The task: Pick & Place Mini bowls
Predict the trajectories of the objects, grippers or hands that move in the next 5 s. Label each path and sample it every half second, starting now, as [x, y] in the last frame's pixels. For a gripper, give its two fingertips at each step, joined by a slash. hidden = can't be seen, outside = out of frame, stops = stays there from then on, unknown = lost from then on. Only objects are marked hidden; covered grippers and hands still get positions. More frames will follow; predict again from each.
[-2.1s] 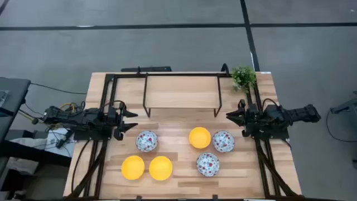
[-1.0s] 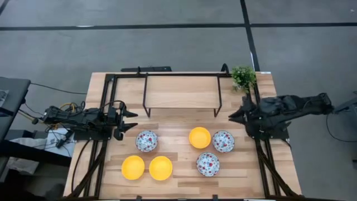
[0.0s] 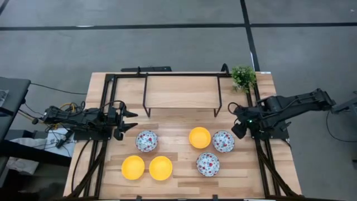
floral patterned mini bowl: [223, 141] [223, 141] [223, 141] [223, 141] [223, 142] [224, 141] [223, 140] [224, 141] [221, 137] [217, 126] [209, 105]
robot's right gripper: [234, 132]/[238, 128] [231, 135]/[237, 130] [231, 140]/[236, 136] [228, 139]/[234, 135] [228, 138]/[232, 135] [229, 136]/[230, 135] [229, 135]/[229, 135] [230, 136]/[230, 136] [227, 134]/[227, 134] [223, 117]/[223, 117] [211, 93]/[211, 93]

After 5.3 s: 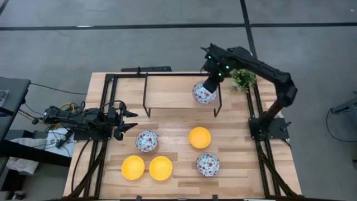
robot's right gripper: [208, 86]/[208, 86] [206, 83]/[206, 83] [206, 82]/[206, 82] [206, 82]/[206, 82] [206, 82]/[206, 82] [204, 84]/[204, 84] [204, 84]/[205, 83] [204, 81]/[205, 79] [209, 74]/[210, 71] [214, 72]/[215, 69] [213, 70]/[214, 68]

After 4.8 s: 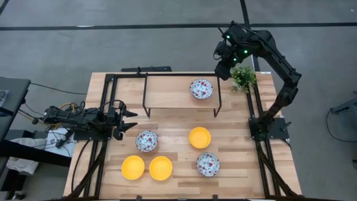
robot's left gripper: [139, 115]/[138, 123] [139, 115]/[138, 123] [139, 115]/[138, 123] [139, 115]/[138, 123] [139, 115]/[138, 123] [139, 115]/[138, 123] [138, 115]/[137, 123] [138, 114]/[137, 122] [137, 113]/[135, 121] [140, 118]/[138, 126] [144, 129]/[142, 135]
robot's right gripper: [214, 71]/[216, 69] [209, 73]/[210, 70] [205, 82]/[206, 79] [204, 91]/[204, 87] [208, 113]/[207, 109] [209, 124]/[208, 120] [220, 123]/[219, 119] [228, 124]/[227, 120] [231, 124]/[229, 120] stops

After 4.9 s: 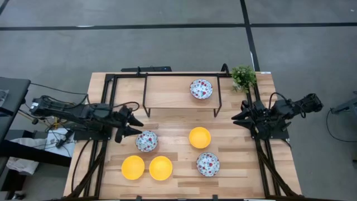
robot's left gripper: [144, 127]/[142, 133] [137, 137]/[137, 141] [134, 134]/[137, 137] [133, 134]/[137, 136] [133, 135]/[138, 137] [134, 135]/[139, 138] [136, 134]/[141, 136] stops

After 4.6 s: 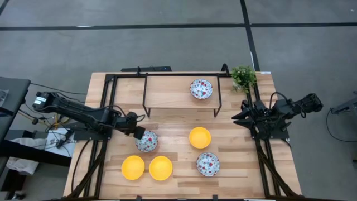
floral patterned mini bowl: [147, 141] [146, 140] [146, 139] [146, 139] [150, 136] [161, 128] [170, 118] [173, 108] [173, 102] [171, 97] [170, 94]
robot's left gripper: [138, 132]/[143, 134] [138, 134]/[144, 136] [141, 135]/[141, 135] [141, 137]/[141, 137] [146, 133]/[146, 133] [160, 123]/[160, 123] [169, 107]/[170, 107] [169, 99]/[169, 99] [168, 95]/[168, 95] [164, 89]/[164, 89] [162, 85]/[162, 85]
robot's right gripper: [233, 122]/[231, 119] [233, 122]/[232, 119] [233, 122]/[232, 119] [233, 122]/[232, 119] [233, 120]/[231, 117] [233, 115]/[232, 112] [226, 117]/[225, 113] [210, 114]/[210, 110] [196, 110]/[197, 106] [186, 101]/[190, 94] [182, 92]/[186, 86]

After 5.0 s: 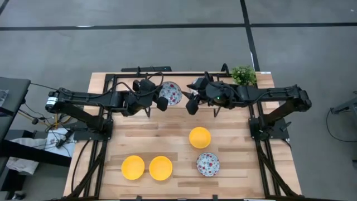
floral patterned mini bowl: [170, 94] [170, 93] [170, 91] [171, 90] [171, 91] [173, 94] [178, 89] [185, 82] [198, 80] [201, 83] [200, 85]
robot's left gripper: [162, 85]/[162, 85] [162, 84]/[162, 84] [162, 84]/[162, 84] [162, 83]/[162, 84] [162, 84]/[163, 85] [159, 81]/[165, 86] [152, 75]/[158, 81] [153, 84]/[158, 92] [152, 99]/[156, 107] [152, 106]/[154, 115] [153, 109]/[154, 118]
robot's right gripper: [182, 92]/[186, 87] [177, 93]/[181, 87] [176, 89]/[179, 86] [178, 86]/[179, 85] [178, 86]/[178, 86] [178, 88]/[178, 88] [182, 85]/[182, 85] [193, 73]/[193, 73] [205, 73]/[205, 73] [207, 77]/[207, 77] [206, 81]/[206, 81]

